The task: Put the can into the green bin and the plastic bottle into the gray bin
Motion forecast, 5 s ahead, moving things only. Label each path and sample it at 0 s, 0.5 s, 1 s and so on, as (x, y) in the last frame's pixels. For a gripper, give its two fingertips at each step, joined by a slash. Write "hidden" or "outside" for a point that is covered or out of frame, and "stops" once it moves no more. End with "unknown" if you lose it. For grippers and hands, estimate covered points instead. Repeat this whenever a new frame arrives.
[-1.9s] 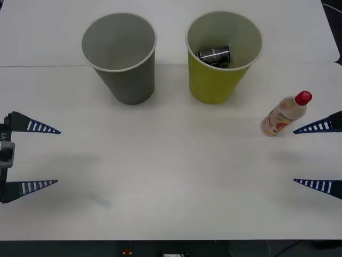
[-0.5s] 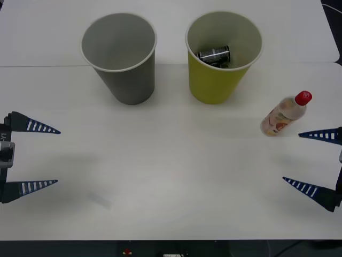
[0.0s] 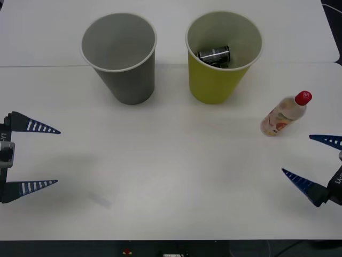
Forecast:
plastic bottle with red cap: (285, 115) (285, 115) (285, 115) (285, 115) (285, 115) (285, 115) (285, 115) (287, 115) (287, 111) (290, 108) (296, 99)
robot's right gripper: (286, 169)/(311, 138) (288, 157)/(322, 138) (282, 144)/(320, 135) (275, 136)/(311, 129) (271, 129)/(306, 123) (268, 119)/(303, 114) (266, 111)/(301, 107) (270, 108)/(295, 106) (279, 107)/(287, 106) (281, 106)/(288, 105) (285, 100)/(292, 97)

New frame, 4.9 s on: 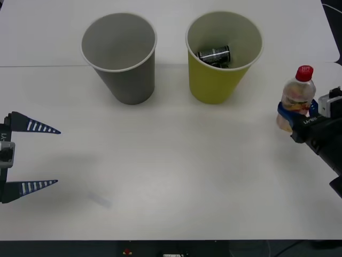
plastic bottle with red cap: (296, 101) (300, 91) (285, 75) (269, 59) (253, 43) (208, 25) (162, 11) (121, 10) (102, 17) (115, 45) (121, 59)
robot's right gripper: (285, 100)/(292, 98) (287, 94)/(293, 91) (289, 85)/(295, 82) (280, 71)/(285, 67) (239, 51)/(244, 45) (197, 31)/(202, 25) (150, 13)/(156, 7) (109, 10)/(115, 5) (90, 14)/(95, 8) (79, 24)/(102, 1) (89, 18)/outside

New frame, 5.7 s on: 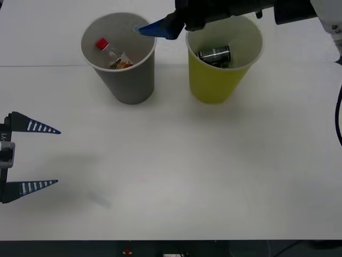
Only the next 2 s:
robot's right gripper: (140, 25)/outside (188, 53)/(203, 13) (240, 89)/(248, 47) (278, 125)/(281, 79) (300, 151)/(303, 105)

